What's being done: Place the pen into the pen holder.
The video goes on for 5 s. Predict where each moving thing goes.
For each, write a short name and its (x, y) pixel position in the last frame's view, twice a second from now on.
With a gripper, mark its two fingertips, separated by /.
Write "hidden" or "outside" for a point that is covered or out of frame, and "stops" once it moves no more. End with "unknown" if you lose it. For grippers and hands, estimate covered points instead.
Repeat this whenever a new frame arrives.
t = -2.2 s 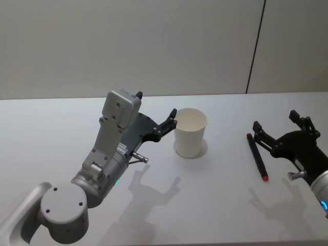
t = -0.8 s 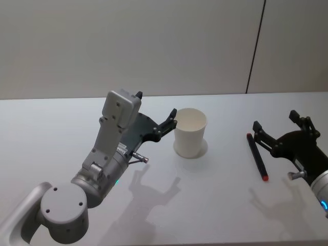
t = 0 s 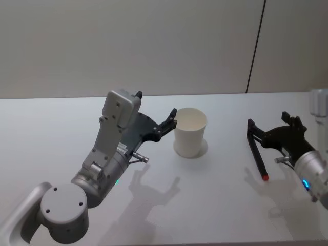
black marker with red ends: (257, 157) (257, 157) (257, 157) (257, 157) (257, 157) (255, 157) (253, 153) (251, 133) (244, 110) (228, 89) (209, 80)
right gripper: (250, 120)/(284, 113) (247, 128)/(280, 124) (243, 135)/(276, 134) (244, 141)/(271, 140) (245, 147)/(266, 146) (247, 150)/(261, 149) (248, 147)/(257, 146) (246, 128)/(254, 127) (239, 107)/(248, 105) (224, 89)/(233, 87) (205, 82)/(214, 78)

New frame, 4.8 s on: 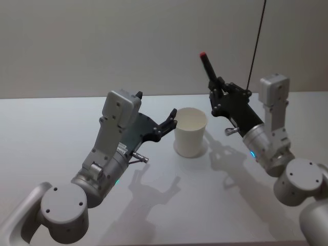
black marker with red ends: (214, 80) (200, 80) (187, 84) (181, 87) (180, 91) (183, 120) (194, 124) stops
right gripper: (211, 81)/(220, 78) (197, 82)/(205, 78) (184, 85)/(192, 81) (178, 89)/(186, 84) (178, 93)/(186, 88) (173, 95)/(191, 85) (170, 96)/(197, 80) (172, 82)/(200, 68) (173, 70)/(202, 57) (181, 59)/(212, 48) (201, 58)/(235, 49)

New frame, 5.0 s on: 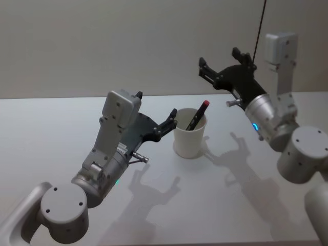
left gripper: (140, 93)/(175, 110) (140, 93)/(175, 110) (140, 93)/(175, 110) (135, 96)/(170, 112) (126, 101)/(162, 115) (111, 113)/(145, 123) (96, 129)/(129, 134) (86, 142)/(119, 146) (81, 154)/(113, 157) (83, 162)/(110, 164) (88, 166)/(103, 167)
right gripper: (201, 58)/(235, 49) (223, 69)/(258, 62) (245, 80)/(280, 76) (252, 85)/(288, 81) (255, 87)/(292, 84) stops

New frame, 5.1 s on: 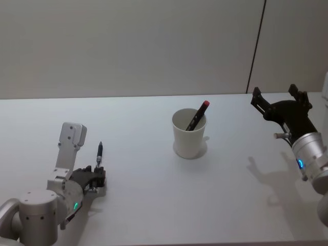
black and clear ballpoint pen: (98, 165) (99, 164) (99, 154) (99, 130) (109, 106) (128, 90) (149, 88) (168, 92) (181, 96) (183, 97) (185, 99)
left gripper: (90, 167)/(102, 168) (92, 167)/(100, 168) (92, 158)/(100, 159) (92, 135)/(100, 137) (101, 114)/(109, 116) (117, 100)/(125, 103) (136, 97)/(144, 102) (154, 101)/(160, 108) (165, 104)/(171, 112) (167, 105)/(173, 114) (169, 106)/(175, 115)
right gripper: (256, 88)/(293, 85) (256, 88)/(293, 85) (256, 88)/(293, 85) (256, 88)/(293, 85) (256, 88)/(293, 85) (256, 88)/(293, 85) (256, 88)/(292, 85) (254, 88)/(290, 85) (248, 92)/(282, 86) (235, 100)/(266, 90) (223, 108)/(249, 93)

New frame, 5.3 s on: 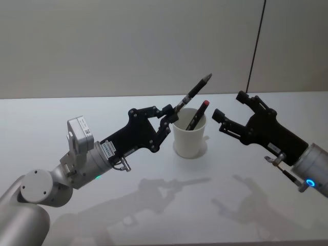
black and clear ballpoint pen: (187, 100) (187, 100) (187, 100) (187, 100) (187, 100) (187, 100) (187, 99) (187, 97) (188, 94) (189, 92) (192, 88)
left gripper: (170, 107)/(176, 116) (170, 107)/(176, 116) (170, 107)/(176, 116) (170, 107)/(176, 116) (170, 107)/(176, 116) (170, 107)/(176, 116) (170, 106)/(177, 117) (168, 103)/(180, 120) (166, 99)/(182, 124) (165, 96)/(185, 128) (164, 95)/(186, 128)
right gripper: (215, 113)/(239, 95) (209, 118)/(226, 96) (205, 112)/(219, 90) (197, 105)/(212, 84) (187, 98)/(205, 80) (185, 93)/(196, 80) (187, 90)/(193, 81) (188, 87)/(194, 79) (189, 84)/(194, 76) (190, 81)/(195, 73) (193, 77)/(198, 70)

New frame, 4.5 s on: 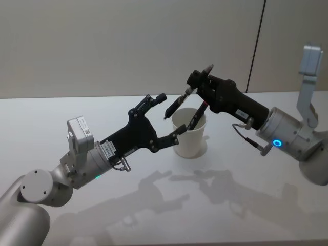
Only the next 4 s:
black and clear ballpoint pen: (189, 92) (192, 88) (201, 83) (210, 81) (212, 89) (206, 95) (202, 106) (199, 116) (197, 123)
right gripper: (190, 81)/(195, 73) (193, 77)/(198, 70) (201, 70)/(207, 65) (209, 68)/(216, 64) (210, 75)/(217, 72) (202, 80)/(210, 77) (196, 83)/(212, 76) (189, 85)/(214, 76) (185, 87)/(216, 75)

